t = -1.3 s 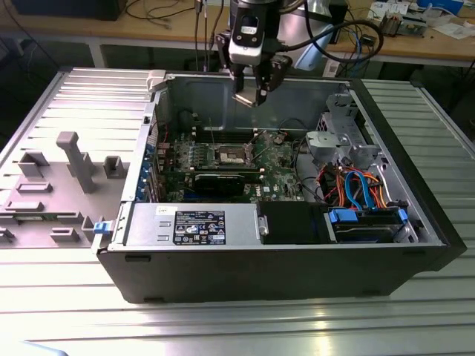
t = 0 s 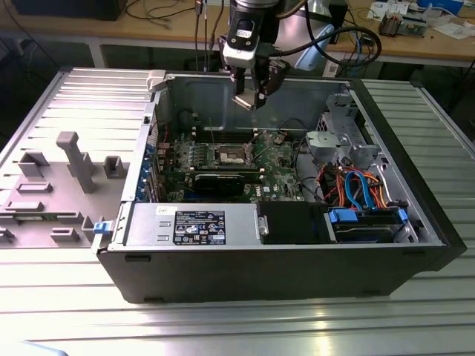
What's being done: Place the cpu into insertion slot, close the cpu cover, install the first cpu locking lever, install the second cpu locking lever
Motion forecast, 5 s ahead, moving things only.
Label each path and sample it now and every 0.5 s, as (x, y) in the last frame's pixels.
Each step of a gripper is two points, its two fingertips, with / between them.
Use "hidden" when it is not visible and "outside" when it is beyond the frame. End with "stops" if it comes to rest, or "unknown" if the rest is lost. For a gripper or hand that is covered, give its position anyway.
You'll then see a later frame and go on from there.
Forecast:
silver CPU chip: (249, 99) (249, 99) (248, 99) (247, 99) (246, 103) (246, 107) (246, 109) (246, 113) (244, 116) (243, 118) (242, 120)
gripper: (257, 107)/(240, 95) (257, 107)/(240, 95) (257, 107)/(240, 95) (255, 108)/(238, 96) (254, 111)/(239, 100) (253, 115)/(239, 103) (253, 119)/(240, 106) (252, 123)/(241, 109) (251, 126)/(241, 112) (247, 128)/(238, 114) (246, 130)/(238, 116)

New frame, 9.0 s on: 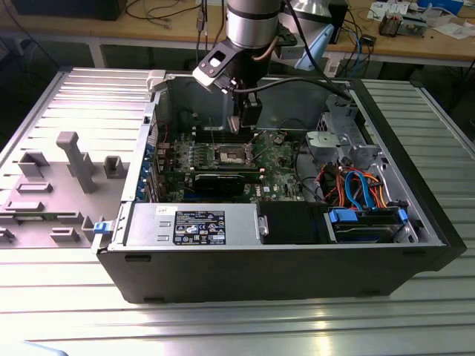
silver CPU chip: (240, 123) (239, 125) (238, 126) (238, 127) (237, 129) (236, 129) (236, 130) (235, 131) (234, 132) stops
gripper: (243, 133)/(238, 118) (242, 133)/(237, 118) (240, 135)/(236, 120) (238, 138)/(235, 123) (238, 139)/(235, 124) (238, 139)/(235, 124) (238, 139)/(235, 124) (238, 140)/(235, 126) (237, 142)/(235, 128) (237, 144)/(235, 129) (234, 144)/(232, 130)

